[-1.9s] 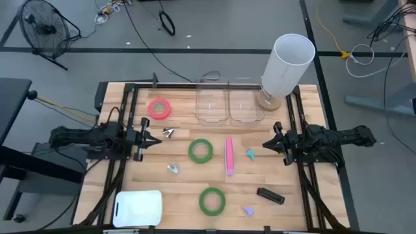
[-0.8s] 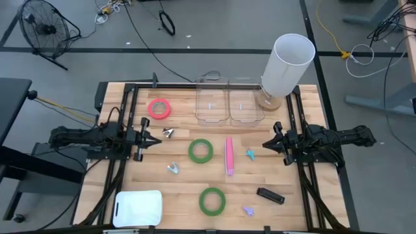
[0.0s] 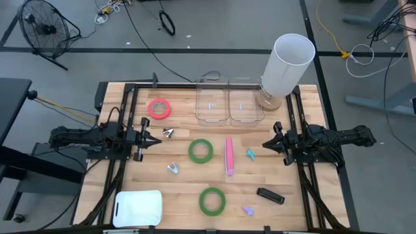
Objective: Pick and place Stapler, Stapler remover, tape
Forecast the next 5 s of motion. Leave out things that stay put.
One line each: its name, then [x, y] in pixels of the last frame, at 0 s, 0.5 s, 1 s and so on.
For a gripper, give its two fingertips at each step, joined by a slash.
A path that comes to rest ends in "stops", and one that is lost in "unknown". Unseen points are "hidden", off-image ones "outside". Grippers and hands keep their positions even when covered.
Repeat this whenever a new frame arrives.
robot's right gripper: [263, 146]/[262, 145] [263, 146]/[262, 145] [263, 146]/[262, 145] [265, 142]/[265, 141] [264, 129]/[264, 128] [252, 141]/[252, 139] [251, 152]/[253, 145] [252, 153]/[255, 145] [251, 154]/[255, 147] [247, 156]/[250, 149] [244, 159]/[247, 152]

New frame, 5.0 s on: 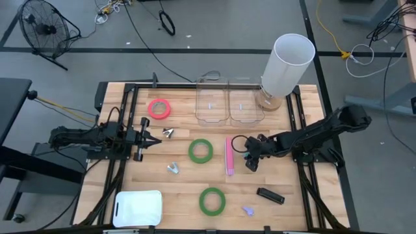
teal staple remover: [248, 155] [247, 155] hidden hidden hidden hidden hidden hidden [245, 104] stops
robot's right gripper: [244, 159]/[247, 152] [244, 156]/[245, 154] [242, 149]/[243, 147] [236, 124]/[237, 122] [245, 94]/[247, 92] [244, 93]/[246, 91] [241, 95]/[249, 90] [230, 114]/[235, 108] [242, 150]/[245, 143] [258, 182]/[261, 174] [269, 192]/[273, 185]

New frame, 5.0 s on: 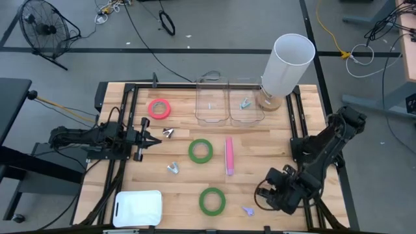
black stapler: [270, 196] [270, 196] [270, 196] [269, 196] [269, 195] [269, 195] [269, 193] [264, 185] [244, 164] [222, 127] [212, 107]
robot's right gripper: [269, 192]/[273, 185] [267, 202]/[271, 194] [268, 202]/[272, 193] [266, 198]/[269, 189] [267, 195]/[270, 186] [269, 196]/[272, 188] [269, 194]/[270, 189] [267, 185]/[269, 181] [248, 163]/[250, 159] [222, 126]/[224, 123] [213, 105]/[215, 102]

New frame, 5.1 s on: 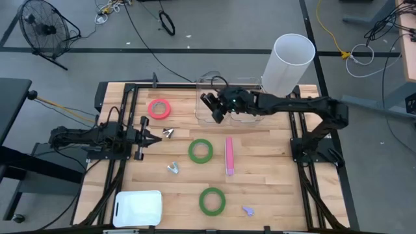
black stapler: [210, 104] [213, 94] [215, 93] [215, 94] [217, 97] [219, 99] stops
robot's right gripper: [212, 104]/[214, 101] [215, 90]/[218, 88] [217, 93]/[220, 91] [216, 95]/[219, 93] [214, 95]/[222, 89] [209, 99]/[215, 93] [218, 142]/[222, 135] [229, 159]/[233, 152] [228, 164]/[234, 156] stops

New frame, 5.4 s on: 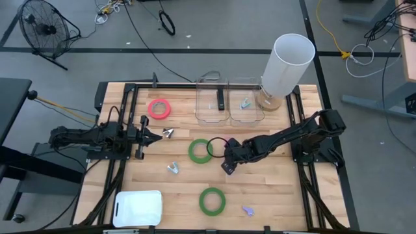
pink stapler: [229, 156] [227, 156] [224, 156] [222, 157] [220, 159] [220, 159] [220, 159] [220, 159] [221, 159] stops
robot's right gripper: [228, 161]/[234, 155] [234, 159]/[235, 158] [230, 162]/[233, 158] [226, 163]/[229, 159] [223, 163]/[225, 160] [219, 167]/[220, 162] [223, 157]/[226, 152] [223, 155]/[227, 150] [222, 156]/[226, 151] [225, 156]/[227, 154] [227, 152]/[228, 152]

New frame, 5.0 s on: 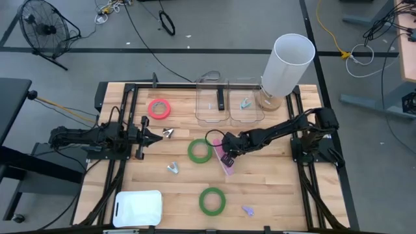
robot's right gripper: [227, 152]/[228, 152] [230, 156]/[230, 155] [233, 169]/[233, 169] [231, 161]/[231, 161] [223, 159]/[223, 159] [221, 159]/[223, 155] [220, 159]/[223, 152] [219, 156]/[224, 149] [220, 158]/[225, 150] [224, 155]/[227, 151] [221, 151]/[224, 146]

